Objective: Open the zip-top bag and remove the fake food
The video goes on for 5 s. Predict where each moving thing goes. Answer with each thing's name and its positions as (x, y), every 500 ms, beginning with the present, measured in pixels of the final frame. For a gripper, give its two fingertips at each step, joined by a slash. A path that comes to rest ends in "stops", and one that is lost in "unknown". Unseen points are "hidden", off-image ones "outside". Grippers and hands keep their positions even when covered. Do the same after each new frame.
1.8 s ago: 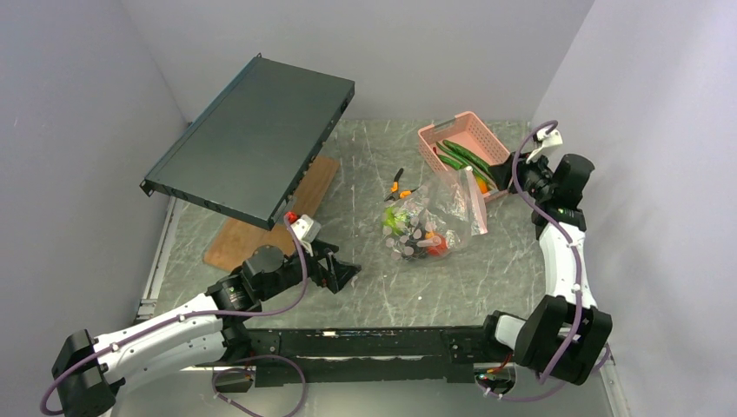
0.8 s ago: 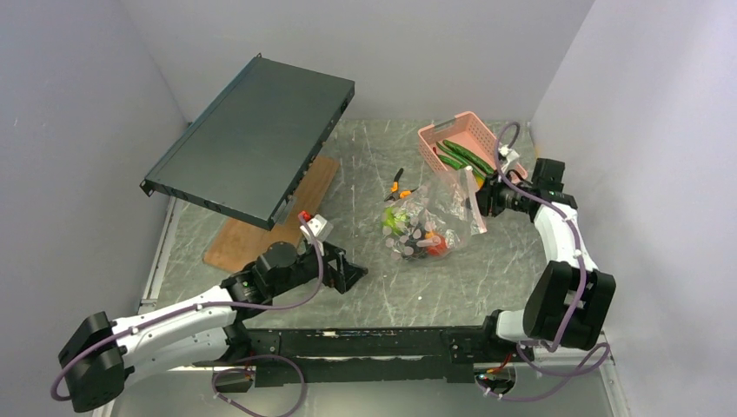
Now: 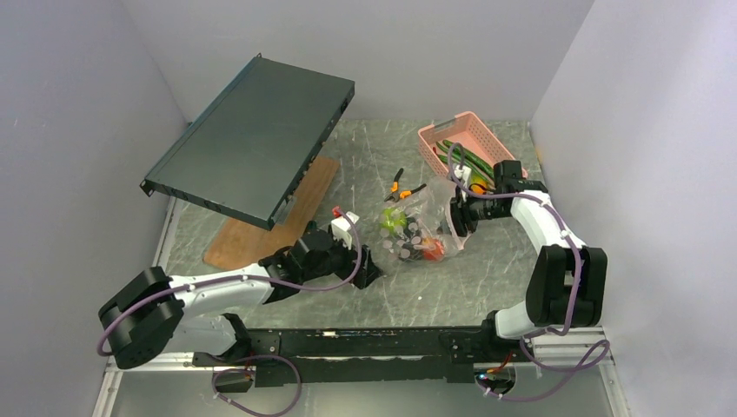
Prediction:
clear zip-top bag: (423, 225) (423, 227) (423, 231) (420, 239) (419, 245) (416, 246) (412, 241) (408, 238) (410, 244) (410, 250) (408, 254)
red-orange fake fruit: (432, 248) (433, 250) (431, 253) (427, 261) (424, 264) (422, 260) (405, 260) (401, 262) (401, 268) stops
dark fake grapes: (408, 241) (408, 242) (408, 244) (404, 250) (403, 251) (401, 256) (388, 252) (383, 251) (387, 253) stops
round green fake fruit: (394, 219) (394, 219) (397, 220) (396, 226) (398, 228) (393, 234) (382, 225) (379, 225) (385, 228) (389, 230) (390, 232)
robot's left gripper: (360, 256)/(382, 272) (362, 257)/(385, 272) (372, 255)/(392, 268) (377, 265)/(380, 267) (377, 265)/(377, 265) (379, 270)/(379, 270) (370, 269)/(370, 269) (368, 269)/(368, 269) (370, 269)/(370, 269) stops
robot's right gripper: (437, 231)/(440, 224) (444, 231)/(449, 223) (441, 242)/(447, 230) (440, 260)/(441, 239) (437, 278)/(433, 252) (426, 281)/(420, 256) (427, 259)/(427, 255) (423, 257)/(424, 245) (416, 259)/(417, 246) (414, 276)/(410, 253) (407, 288)/(398, 264)

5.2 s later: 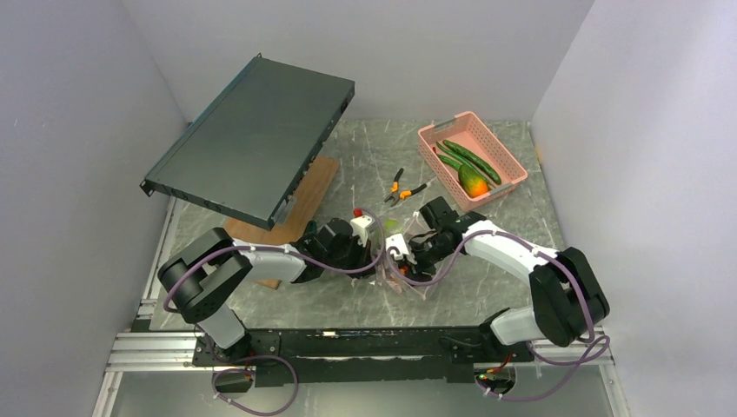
clear zip-top bag: (407, 256) (409, 255) (405, 242) stops
red-orange fake fruit: (400, 272) (400, 272) (412, 259) (421, 254) (431, 245) (442, 237) (453, 231) (464, 226) (472, 214) (479, 199) (486, 184)
dark fake grapes: (388, 258) (389, 257) (386, 256) (381, 253) (377, 251) stops
round green fake fruit: (391, 232) (393, 233) (385, 232) (379, 232) (374, 230) (372, 229) stops
robot's left gripper: (376, 271)/(376, 271) (375, 272)/(375, 272) (363, 273)/(363, 273) (358, 272)/(358, 272) (354, 272)/(354, 272) (351, 271)/(351, 271) stops
robot's right gripper: (404, 287)/(398, 269) (404, 276)/(401, 264) (416, 260)/(415, 248) (423, 254)/(423, 243) (432, 246)/(432, 234) (444, 237)/(445, 226) (454, 230)/(457, 220) (463, 227)/(467, 217) (474, 221)/(479, 212) (485, 200)/(493, 193) (491, 178)/(501, 175)

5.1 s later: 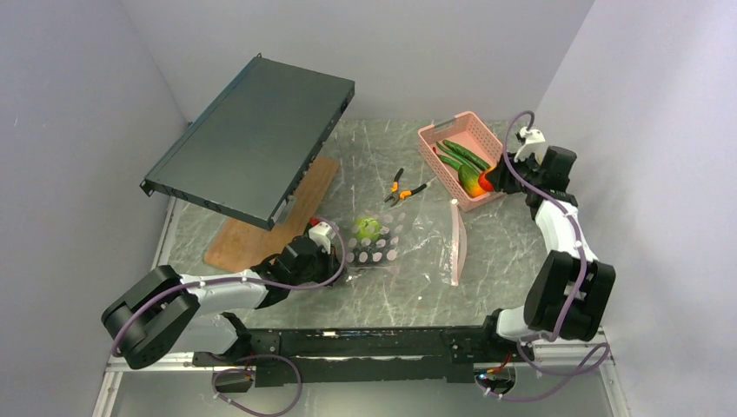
dark fake grapes: (372, 249) (372, 249) (372, 249) (372, 249) (372, 249) (372, 249) (372, 249) (372, 250) (371, 251) (371, 252) (374, 264)
robot's left gripper: (346, 270)/(346, 270) (346, 269)/(346, 269) (345, 266)/(348, 267) (338, 260)/(352, 266) (332, 253)/(355, 264) (333, 256)/(355, 268) (337, 258)/(358, 270) (342, 250)/(364, 262) (351, 229)/(372, 238) (350, 220)/(371, 226) (360, 220)/(375, 223)
robot's right gripper: (487, 175)/(498, 173) (491, 158)/(502, 158) (483, 161)/(507, 162) (475, 167)/(498, 162) (465, 200)/(484, 183) (472, 209)/(491, 194) (474, 223)/(480, 218) (458, 250)/(460, 246) (442, 243)/(442, 240) (435, 230)/(436, 227) (434, 229)/(435, 226)

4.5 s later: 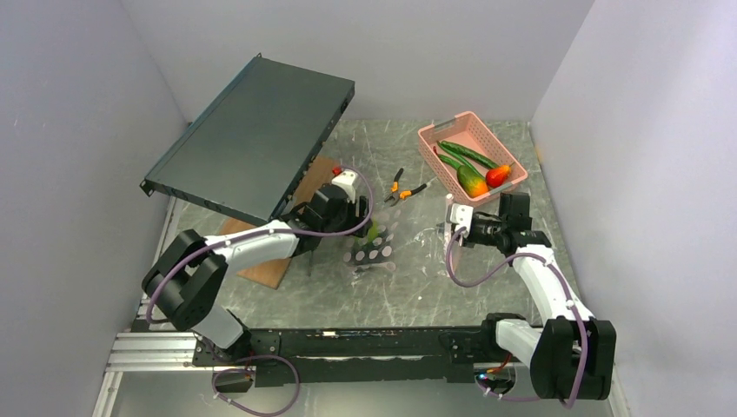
clear zip-top bag: (403, 242) (402, 247) (400, 255) (398, 262) (399, 262) (399, 262) (399, 263) (397, 266) stops
dark fake grapes: (371, 252) (374, 265) (377, 279) (380, 287) (381, 287) (380, 285) (380, 284) (381, 287) stops
round green fake fruit: (367, 232) (371, 241) (375, 252) (377, 259) stops
robot's left gripper: (350, 218)/(371, 223) (363, 220)/(375, 223) (377, 236)/(378, 236) (379, 242)/(379, 242) (387, 240)/(388, 240) (379, 221)/(391, 226) (358, 258)/(373, 265) (361, 273)/(371, 277) (369, 272)/(370, 272) stops
robot's right gripper: (435, 230)/(436, 226) (433, 230)/(434, 226) (427, 246)/(427, 237) (418, 262)/(417, 248) (410, 268)/(408, 253) (413, 262)/(412, 255) (413, 275)/(410, 262) (410, 286)/(402, 268) (407, 281)/(405, 275) (407, 287)/(401, 273) (405, 293)/(396, 274)

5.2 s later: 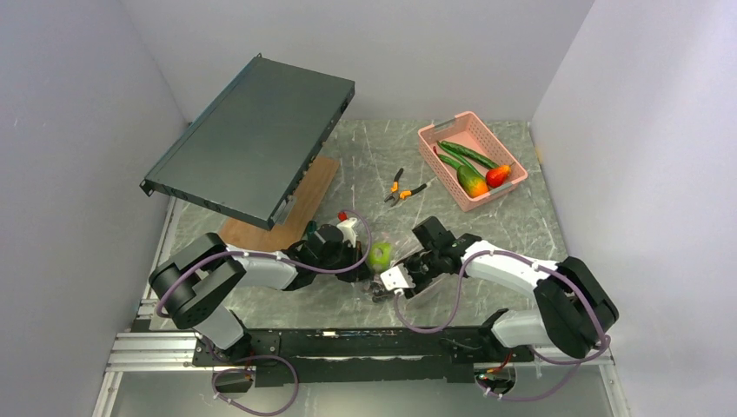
clear zip-top bag: (398, 271) (399, 266) (401, 263) (401, 258) (401, 261) (399, 260) (398, 258) (394, 250) stops
dark fake grapes: (386, 288) (398, 276) (411, 264) (413, 257) (423, 256) (425, 252) (422, 249) (422, 243) (426, 236) (436, 226) (451, 198)
round green fake fruit: (380, 255) (381, 251) (383, 248) (387, 245) (391, 246) (388, 245) (381, 245) (373, 242) (366, 241) stops
robot's left gripper: (373, 276)/(373, 276) (369, 273)/(369, 273) (362, 273)/(362, 273) (361, 271)/(361, 271) (369, 264)/(369, 264) (362, 270)/(362, 270) (355, 267)/(355, 267) (348, 268)/(348, 268) (338, 267)/(338, 267) stops
robot's right gripper: (401, 288)/(394, 277) (404, 275)/(402, 272) (413, 268)/(412, 265) (415, 264)/(414, 260) (408, 265)/(407, 260) (413, 257)/(413, 256) (419, 255)/(418, 254) (422, 249)/(422, 249) (437, 235)/(437, 234) (446, 223)/(446, 222) (463, 196)/(463, 195)

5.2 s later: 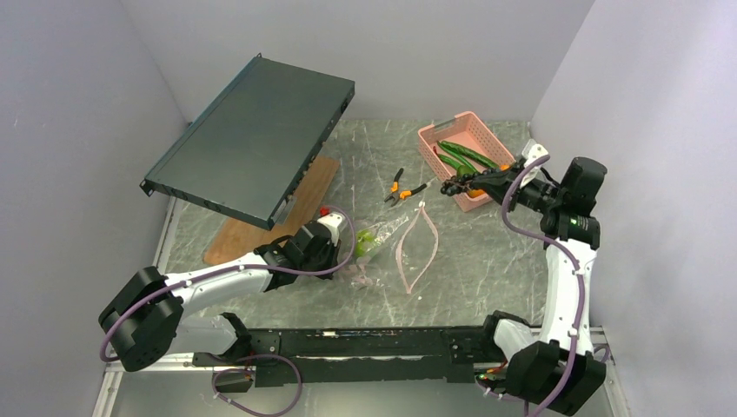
dark fake grapes: (459, 183) (468, 177) (476, 171) (484, 165) (486, 165) (485, 168) stops
robot's left gripper: (337, 267)/(337, 267) (339, 266)/(339, 266) (339, 267)/(339, 267) (340, 268)/(340, 268) (341, 268)/(341, 268) (342, 269)/(342, 269) (342, 269)/(342, 269) (345, 268)/(345, 268) (346, 269)/(346, 269) (354, 270)/(354, 270) (352, 269)/(364, 274)
robot's right gripper: (475, 179)/(476, 179) (487, 165)/(488, 165) (492, 166)/(493, 166) (491, 160)/(494, 159) (478, 154)/(493, 149) (469, 166)/(484, 156) (455, 196)/(466, 183) (434, 232)/(438, 218) (425, 248)/(427, 236) (421, 250)/(423, 238) (420, 253)/(423, 243)

